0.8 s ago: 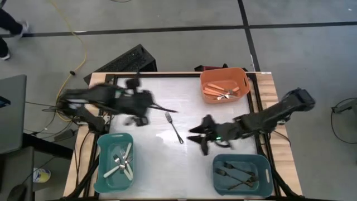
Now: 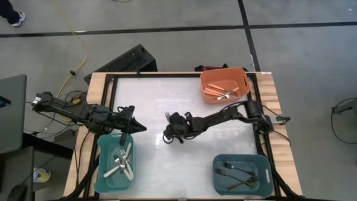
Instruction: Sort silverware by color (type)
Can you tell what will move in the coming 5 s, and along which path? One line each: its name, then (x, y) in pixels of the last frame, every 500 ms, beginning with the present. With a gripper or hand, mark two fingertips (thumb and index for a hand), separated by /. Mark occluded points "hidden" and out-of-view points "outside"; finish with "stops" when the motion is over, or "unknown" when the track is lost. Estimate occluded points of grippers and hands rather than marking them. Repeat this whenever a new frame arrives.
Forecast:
black fork: (174, 127) (175, 127) (177, 125) (191, 131) (219, 158) (235, 176) (233, 180) stops
robot's left gripper: (147, 128)/(147, 128) (147, 126)/(147, 126) (148, 121)/(148, 121) (152, 125)/(152, 125) (153, 123)/(153, 123) (154, 119)/(154, 119) (154, 119)/(154, 119) (154, 118)/(154, 118) (155, 106)/(155, 106) (136, 98)/(136, 98) (130, 97)/(130, 97)
robot's right gripper: (170, 125)/(174, 121) (172, 127)/(176, 124) (178, 128)/(178, 127) (184, 120)/(184, 120) (219, 160)/(219, 159) (235, 176)/(235, 175) (237, 176)/(240, 171) (226, 156)/(229, 149) (202, 123)/(203, 117) (219, 99)/(219, 99) (218, 108)/(218, 108)

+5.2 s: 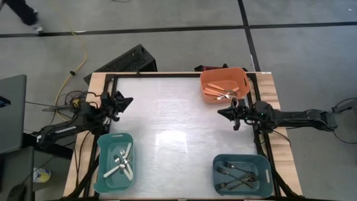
human hand: outside outside outside outside outside outside (11, 187)/(22, 186) (13, 193)/(24, 195) stops
robot's left gripper: (132, 98)/(132, 98) (139, 104)/(139, 104) (141, 109)/(141, 109) stops

